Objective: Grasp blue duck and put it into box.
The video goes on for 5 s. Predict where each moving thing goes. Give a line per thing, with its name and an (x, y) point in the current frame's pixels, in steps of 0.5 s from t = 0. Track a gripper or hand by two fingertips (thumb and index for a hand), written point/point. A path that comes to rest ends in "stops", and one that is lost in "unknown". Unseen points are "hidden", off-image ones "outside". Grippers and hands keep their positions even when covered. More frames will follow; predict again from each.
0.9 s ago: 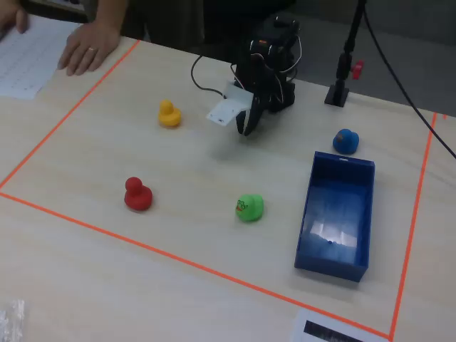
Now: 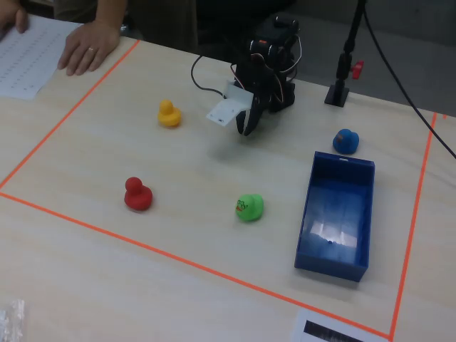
human hand on the left: (22, 32)/(1, 37) (20, 31)/(0, 33) (47, 26)/(31, 29) (107, 17)/(98, 23) (121, 9)/(113, 8) (123, 7)/(116, 4) (132, 10)/(124, 9) (141, 9)/(133, 14) (140, 9)/(131, 14) stops
human hand on the right: (68, 43)/(59, 68) (81, 20)/(81, 40) (141, 8)/(147, 21) (256, 9)/(264, 14) (272, 13)/(282, 18) outside outside outside outside outside outside
gripper: (242, 135)/(243, 135) (242, 135)/(243, 135) (242, 135)/(243, 135) (242, 135)/(243, 135) (247, 136)/(248, 137) (246, 122)/(246, 122) (259, 93)/(262, 94) (312, 108)/(346, 117) (324, 117)/(360, 122) (335, 125)/(371, 126) (335, 132)/(371, 132)

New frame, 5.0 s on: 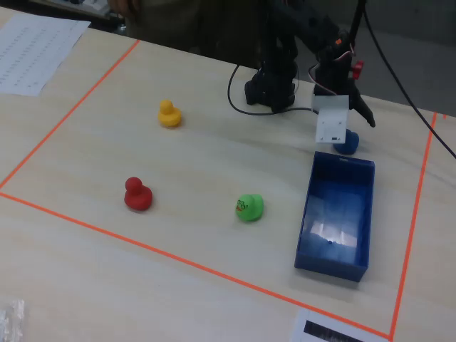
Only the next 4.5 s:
blue rubber duck: (346, 142) (345, 142) (341, 141) (330, 136) (326, 159) (329, 187) (334, 194) stops
human hand on the left: (137, 11)/(128, 16) (135, 12)/(125, 16) (132, 9)/(121, 15) (130, 9)/(120, 13) (127, 9)/(117, 13) (130, 10)/(121, 15) (134, 9)/(126, 11) (136, 9)/(127, 12) (138, 10)/(128, 14) (139, 11)/(129, 16)
gripper: (334, 133)/(370, 133) (332, 138)/(367, 139) (331, 141)/(342, 141) (323, 136)/(329, 136) (317, 156)/(321, 157) (330, 179)/(341, 184) (307, 157)/(315, 160) (254, 137)/(254, 137) (249, 137)/(249, 137) (250, 137)/(251, 138)

